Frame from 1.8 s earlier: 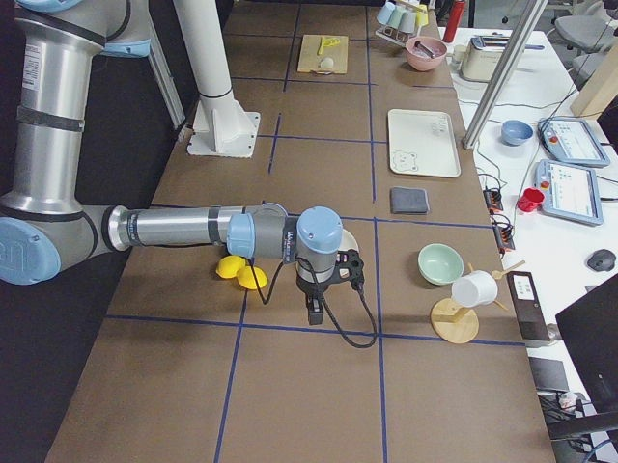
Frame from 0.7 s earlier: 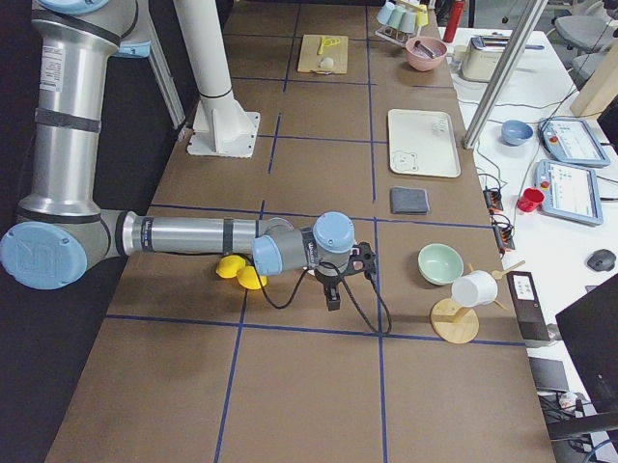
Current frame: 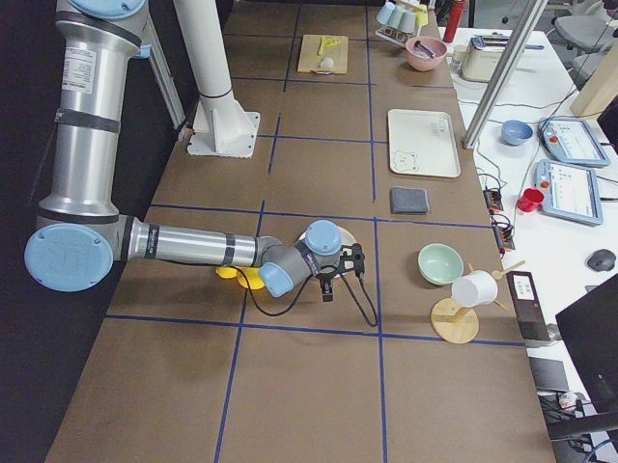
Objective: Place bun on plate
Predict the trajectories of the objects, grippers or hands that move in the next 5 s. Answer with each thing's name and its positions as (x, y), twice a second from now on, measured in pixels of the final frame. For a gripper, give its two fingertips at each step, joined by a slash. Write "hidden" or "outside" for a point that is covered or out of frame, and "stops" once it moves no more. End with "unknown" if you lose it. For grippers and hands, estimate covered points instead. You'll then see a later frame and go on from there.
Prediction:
round cream plate: (329, 252) (329, 252) (329, 252) (331, 238) (335, 210) (334, 180) (331, 150) (329, 131) stops
robot's right gripper: (325, 267)/(327, 295) (326, 263)/(328, 288) (326, 266)/(327, 285) (328, 272)/(328, 273) (342, 238)/(343, 239) (346, 178)/(347, 180) (336, 146)/(336, 147) (330, 147)/(330, 148) (330, 146)/(330, 153) (337, 143)/(336, 161) (348, 160)/(350, 179)

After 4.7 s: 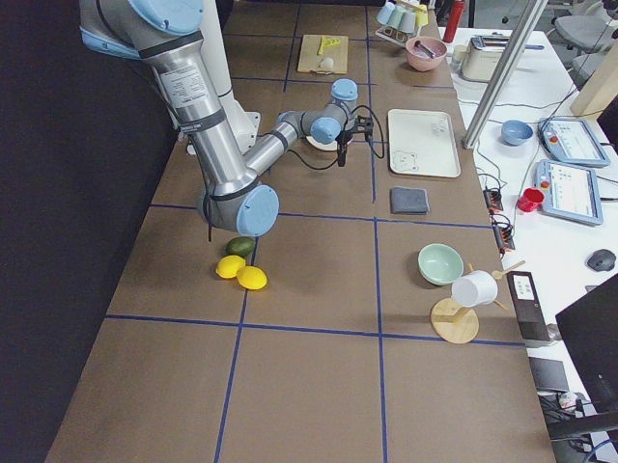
robot's left gripper: outside outside outside outside outside outside outside (348, 13)/(344, 20) (338, 34)/(336, 43) (331, 53)/(327, 62) (330, 57)/(325, 67)
robot's right gripper: (342, 147)/(341, 165) (351, 178)/(356, 198) (346, 239)/(356, 265) (322, 290)/(327, 322) (315, 295)/(318, 328) stops

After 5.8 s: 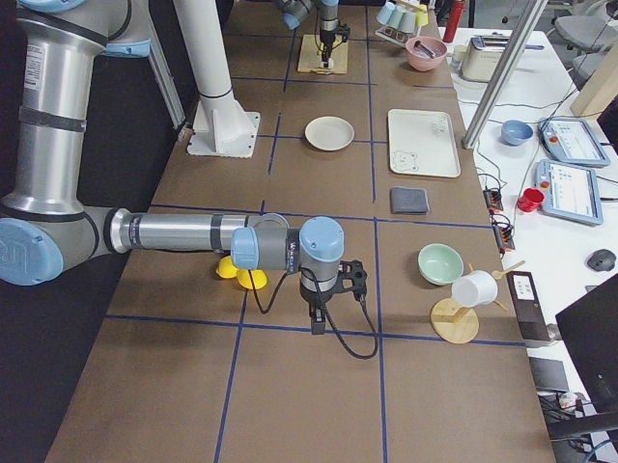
small white bun: (326, 64) (330, 65) (327, 90) (324, 118) (325, 127) (326, 134) stops
robot's left gripper: (327, 64)/(326, 67) (330, 65)/(328, 68) (321, 91)/(321, 96) (321, 117)/(322, 122) (322, 128)/(323, 133) (324, 134)/(326, 141) (326, 124)/(328, 136) (325, 83)/(322, 95) (333, 34)/(326, 43) (341, 1)/(333, 9) outside

